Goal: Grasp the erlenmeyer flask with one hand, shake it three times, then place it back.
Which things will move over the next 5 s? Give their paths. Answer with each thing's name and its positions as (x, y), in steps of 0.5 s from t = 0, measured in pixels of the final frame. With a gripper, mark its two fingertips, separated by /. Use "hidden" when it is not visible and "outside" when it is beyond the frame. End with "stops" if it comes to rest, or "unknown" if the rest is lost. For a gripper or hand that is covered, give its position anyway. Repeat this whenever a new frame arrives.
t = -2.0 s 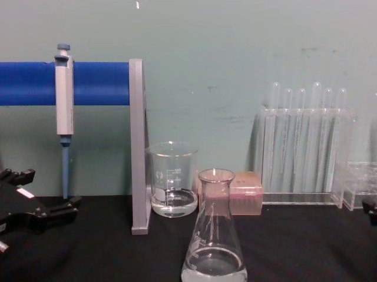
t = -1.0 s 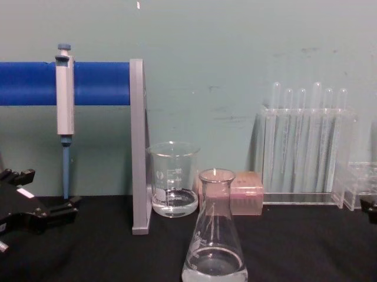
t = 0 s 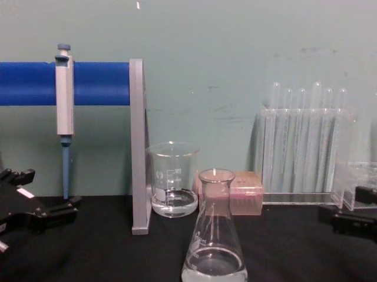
glass erlenmeyer flask: (214, 234) (214, 234) (214, 234) (214, 234) (214, 234) (214, 234) (214, 234) (214, 234) (214, 234) (220, 221) (236, 201)
robot's right gripper: (322, 211)/(358, 192) (283, 215)/(319, 194) (243, 209)/(279, 187) (217, 204)/(252, 182) (197, 202)/(233, 181) (187, 201)/(223, 180) (186, 200)/(222, 179) (190, 196)/(218, 180) (196, 193)/(213, 184) (200, 178)/(217, 169) (225, 130)/(243, 124)

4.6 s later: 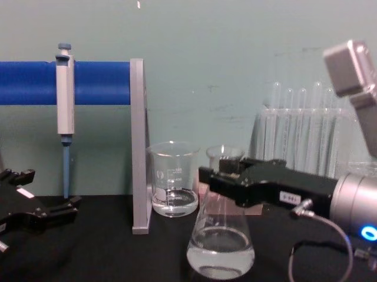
glass erlenmeyer flask: (221, 217) (239, 197) (257, 177) (267, 166) (266, 169) (264, 173) (243, 183) (221, 199) (208, 215) (216, 203) (241, 185)
robot's right gripper: (203, 171)/(220, 162) (231, 122)/(249, 115) (250, 109)/(269, 103) (254, 112)/(273, 106) (255, 116)/(273, 109) (249, 118)/(267, 112) (228, 124)/(244, 116) (203, 137)/(218, 126) (185, 152)/(199, 138) (188, 148)/(203, 134) (224, 125)/(240, 116)

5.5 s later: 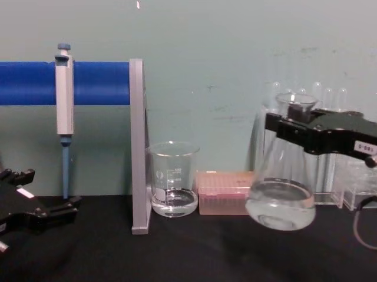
glass erlenmeyer flask: (284, 168) (314, 167) (319, 168) (300, 170) (263, 180) (231, 197) (211, 216) (208, 218) (213, 213) (242, 189) (282, 173)
robot's right gripper: (272, 118)/(290, 112) (306, 119)/(326, 114) (312, 120)/(332, 115) (287, 121)/(307, 116) (248, 127)/(267, 119) (206, 146)/(223, 134) (186, 162)/(201, 146) (177, 172)/(192, 153) (186, 163)/(201, 147) (223, 136)/(239, 125) (268, 121)/(287, 113)

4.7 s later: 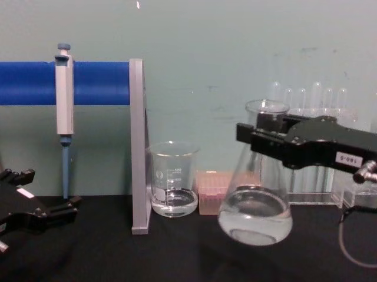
glass erlenmeyer flask: (258, 179) (298, 169) (329, 168) (338, 167) (315, 171) (286, 177) (270, 186) (259, 191) (256, 190) (244, 196) (232, 206)
robot's right gripper: (242, 128)/(259, 119) (284, 119)/(303, 112) (320, 120)/(341, 116) (332, 120)/(354, 116) (303, 117)/(323, 113) (273, 127)/(291, 119) (250, 136)/(266, 125) (241, 139)/(256, 127) (240, 137)/(256, 126) (229, 144)/(245, 134) (214, 156)/(229, 146)

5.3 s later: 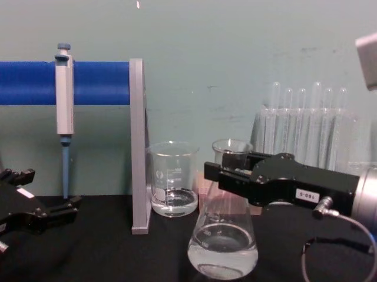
glass erlenmeyer flask: (225, 214) (224, 225) (222, 235) (221, 240) stops
robot's right gripper: (208, 166)/(223, 156) (204, 182)/(219, 171) (203, 192)/(217, 182) (202, 200)/(216, 189) (202, 200)/(217, 189) (195, 207)/(224, 186) (194, 208)/(226, 184) (229, 220)/(259, 193) (271, 220)/(298, 191) (292, 207)/(318, 179) (303, 153)/(339, 138)

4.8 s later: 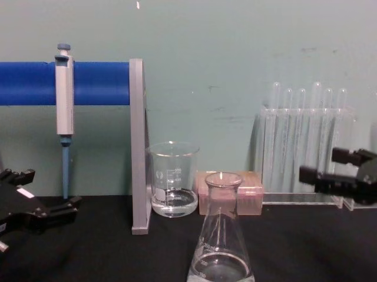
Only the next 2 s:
robot's right gripper: (302, 172)/(335, 152) (296, 142)/(336, 131) (288, 170)/(329, 162) (284, 202)/(324, 190) (284, 210)/(324, 198)

